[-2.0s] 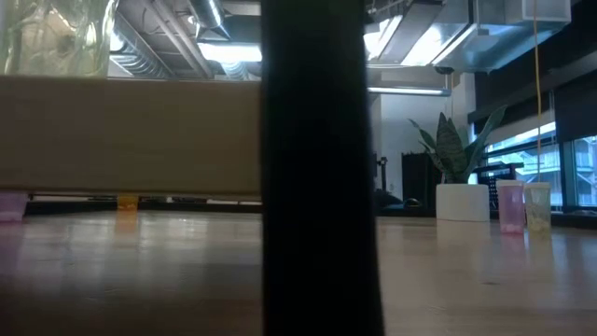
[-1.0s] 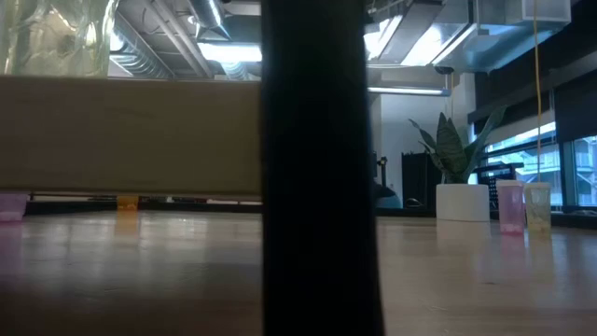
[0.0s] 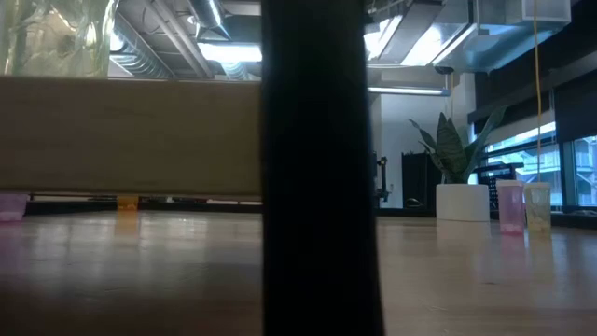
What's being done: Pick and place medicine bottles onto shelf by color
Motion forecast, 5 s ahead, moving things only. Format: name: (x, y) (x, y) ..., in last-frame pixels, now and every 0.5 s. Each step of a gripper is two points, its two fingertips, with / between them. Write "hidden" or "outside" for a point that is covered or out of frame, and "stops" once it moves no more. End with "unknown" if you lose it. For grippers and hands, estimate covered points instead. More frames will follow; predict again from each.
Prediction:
robot's left gripper: outside outside outside outside (116, 1)/outside (43, 73)/(45, 63) (34, 131)/(42, 135) (16, 156)/(30, 167) (7, 172)/(24, 186) (13, 173)/(31, 186) (15, 176)/(37, 189)

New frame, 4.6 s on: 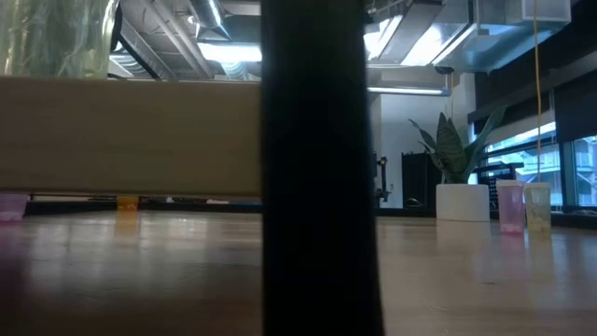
robot's left gripper: (13, 173)/(32, 187) (15, 176)/(36, 189) (12, 178)/(28, 187) (15, 180)/(24, 185) (24, 172)/(30, 175) (26, 61)/(22, 50) outside outside outside outside outside

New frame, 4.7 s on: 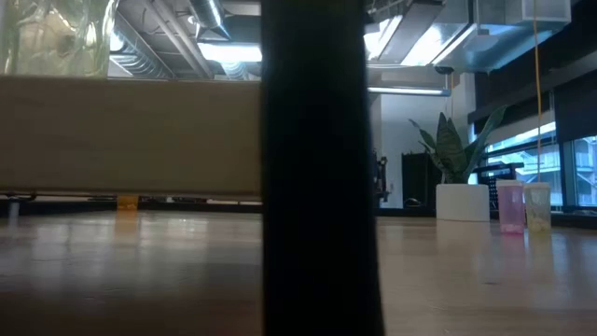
robot's left gripper: outside outside outside outside outside outside outside (159, 19)/(172, 10) (137, 62)/(154, 60) (125, 82)/(141, 83) (126, 96)/(143, 98)
robot's right gripper: outside outside outside outside outside outside outside outside outside (417, 10)/(414, 27) (374, 51)/(381, 63)

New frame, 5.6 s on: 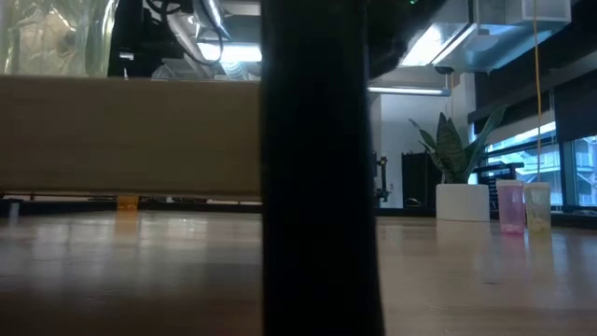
robot's left gripper: (125, 103)/(142, 106) (128, 103)/(145, 106) (135, 130)/(155, 132) (138, 139)/(159, 138) (122, 140)/(143, 141) (115, 142)/(141, 144) (109, 146)/(150, 147) (111, 141)/(150, 143) (94, 149)/(134, 154) (106, 165)/(143, 168) (98, 166)/(136, 168)

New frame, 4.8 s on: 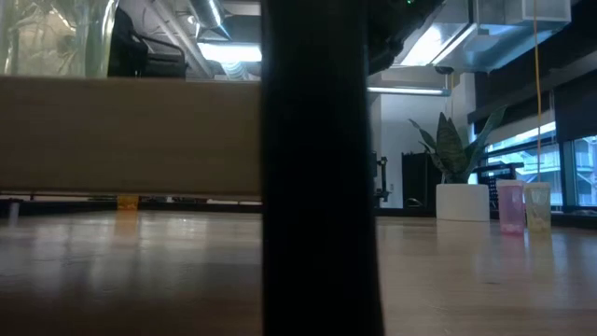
robot's left gripper: (102, 166)/(140, 168) (105, 167)/(142, 169) (97, 168)/(134, 172) (106, 169)/(141, 171) (104, 173)/(139, 174) (105, 173)/(140, 175) (110, 182)/(144, 186) (109, 181)/(142, 185) stops

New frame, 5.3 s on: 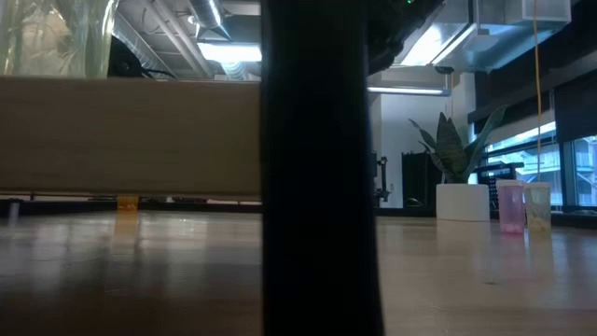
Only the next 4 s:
robot's left gripper: (115, 180)/(140, 184) (114, 179)/(140, 183) (112, 182)/(137, 187) (113, 183)/(133, 188) (118, 184)/(129, 187) (116, 189)/(130, 193) (109, 185)/(136, 191) (114, 179)/(142, 182) (113, 178)/(142, 182)

